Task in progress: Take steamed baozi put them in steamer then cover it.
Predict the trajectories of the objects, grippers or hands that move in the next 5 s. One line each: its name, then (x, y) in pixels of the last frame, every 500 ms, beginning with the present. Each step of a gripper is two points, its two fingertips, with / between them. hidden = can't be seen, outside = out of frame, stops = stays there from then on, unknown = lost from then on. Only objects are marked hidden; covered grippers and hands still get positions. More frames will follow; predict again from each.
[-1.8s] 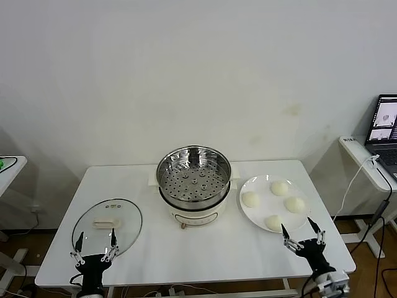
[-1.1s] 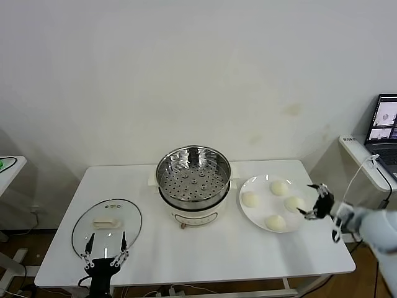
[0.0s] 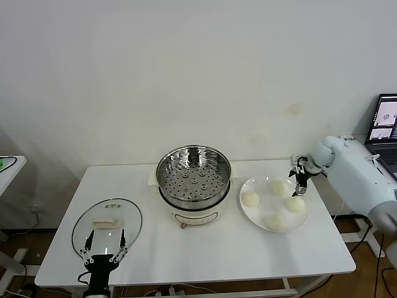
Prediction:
white baozi: (279, 188) (279, 188) (279, 188) (279, 188) (280, 186) (282, 179) (279, 163) (253, 150) (226, 137) (215, 144) (203, 152)
left gripper: (93, 230)/(123, 228) (92, 232)/(121, 231) (92, 233)/(122, 232) (92, 233)/(122, 232) (92, 233)/(122, 232) (93, 233)/(123, 232) (94, 234)/(124, 232) (90, 234)/(120, 233) (86, 235)/(117, 233) stops
right gripper: (292, 196)/(288, 177) (286, 195)/(282, 177) (281, 196)/(278, 178) (279, 196)/(277, 180) (280, 192)/(278, 179) (282, 185)/(280, 172) (279, 169)/(277, 156) (253, 156)/(249, 143) (228, 143)/(221, 130) (218, 151)/(209, 138) (209, 158)/(197, 146)

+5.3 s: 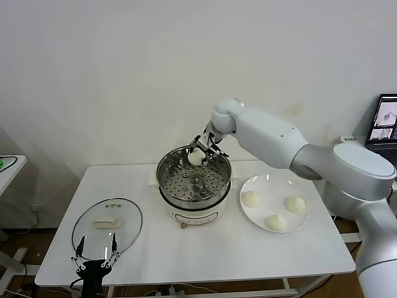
left gripper: (84, 236)/(114, 233) (85, 236)/(115, 233) (86, 236)/(116, 233) (86, 236)/(116, 234) (86, 237)/(116, 234) (87, 237)/(117, 234) (90, 236)/(120, 233) (95, 233)/(125, 232) (94, 233)/(123, 231) (89, 234)/(119, 232) (87, 235)/(117, 233)
right gripper: (203, 162)/(190, 151) (203, 164)/(189, 153) (203, 166)/(189, 156) (202, 166)/(187, 156) (199, 166)/(184, 156) (205, 167)/(184, 153) (214, 156)/(192, 141) (250, 156)/(235, 137) (266, 188)/(256, 168) (263, 203)/(255, 183) (258, 206)/(252, 187)

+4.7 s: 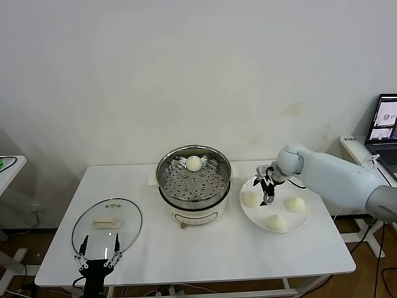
white baozi: (251, 199) (251, 199) (251, 199) (251, 196) (253, 178) (243, 154) (218, 153) (199, 163) (180, 172) (173, 176) (173, 176)
left gripper: (87, 235)/(117, 233) (87, 235)/(117, 233) (87, 236)/(117, 234) (88, 235)/(118, 233) (91, 234)/(121, 232) (94, 233)/(123, 231) (92, 231)/(121, 229) (89, 229)/(118, 227) (86, 227)/(116, 225) stops
right gripper: (260, 206)/(253, 186) (257, 206)/(252, 188) (254, 206)/(251, 191) (253, 202)/(251, 189) (255, 183)/(253, 171) (245, 160)/(242, 147) (220, 159)/(217, 145) (202, 169)/(197, 155) (183, 179)/(176, 164) (177, 182)/(168, 167) (178, 180)/(168, 164)

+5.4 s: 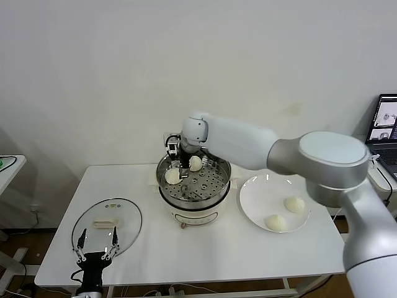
white baozi: (275, 222) (275, 222) (275, 222) (275, 222) (275, 222) (275, 222) (275, 222) (275, 222) (276, 216) (263, 196) (242, 168)
left gripper: (86, 228)/(115, 226) (87, 229)/(116, 227) (90, 230)/(119, 228) (92, 232)/(121, 231) (92, 234)/(120, 232) (91, 235)/(119, 233) (91, 235)/(119, 232) (91, 234)/(120, 232) (91, 234)/(120, 232) (90, 233)/(118, 231) (87, 232)/(116, 230)
right gripper: (180, 179)/(167, 161) (220, 163)/(210, 142) (268, 180)/(259, 158) (291, 212)/(281, 190) (286, 226)/(278, 204) (277, 230)/(269, 209) (278, 230)/(271, 211) (279, 231)/(274, 214) (279, 223)/(274, 208) (266, 203)/(261, 189) (245, 175)/(239, 161)

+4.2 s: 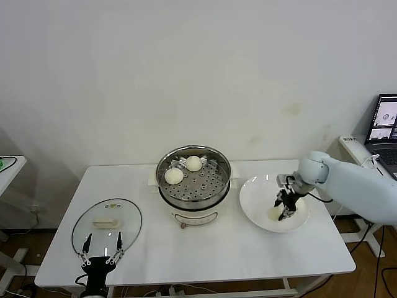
white baozi: (276, 213) (255, 185) (233, 157) (203, 160) (195, 179) (194, 189) stops
left gripper: (91, 233)/(120, 232) (89, 233)/(118, 230) (87, 232)/(116, 229) (82, 233)/(112, 230) (83, 235)/(112, 232) (84, 235)/(112, 232) (83, 235)/(112, 232) (84, 235)/(112, 232) (84, 234)/(113, 231) (85, 233)/(114, 230) (87, 228)/(116, 226)
right gripper: (279, 220)/(275, 206) (257, 192)/(252, 178) (236, 164)/(230, 150) (210, 165)/(199, 152) (203, 182)/(190, 171) (202, 191)/(187, 181) (201, 192)/(185, 183) (203, 183)/(185, 174) (206, 173)/(184, 162) (209, 162)/(184, 150) (261, 168)/(244, 151)

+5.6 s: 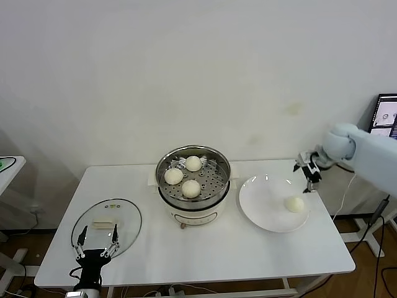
white baozi: (295, 204) (295, 204) (295, 204) (295, 199) (295, 194) (278, 166) (237, 152) (211, 158) (208, 166) (209, 172) (209, 174)
left gripper: (87, 225)/(116, 223) (85, 227)/(114, 225) (83, 228)/(112, 227) (84, 227)/(113, 226) (85, 227)/(114, 225) (89, 225)/(119, 223) (94, 221)/(123, 220) (95, 219)/(124, 219) (92, 219)/(121, 219) stops
right gripper: (303, 192)/(293, 171) (304, 210)/(297, 189) (298, 214)/(292, 194) (297, 207)/(292, 190) (296, 201)/(293, 186) (279, 173)/(277, 159) (239, 159)/(237, 144) (214, 165)/(210, 151) (210, 173)/(206, 158) (211, 179)/(206, 164) (211, 182)/(206, 166)

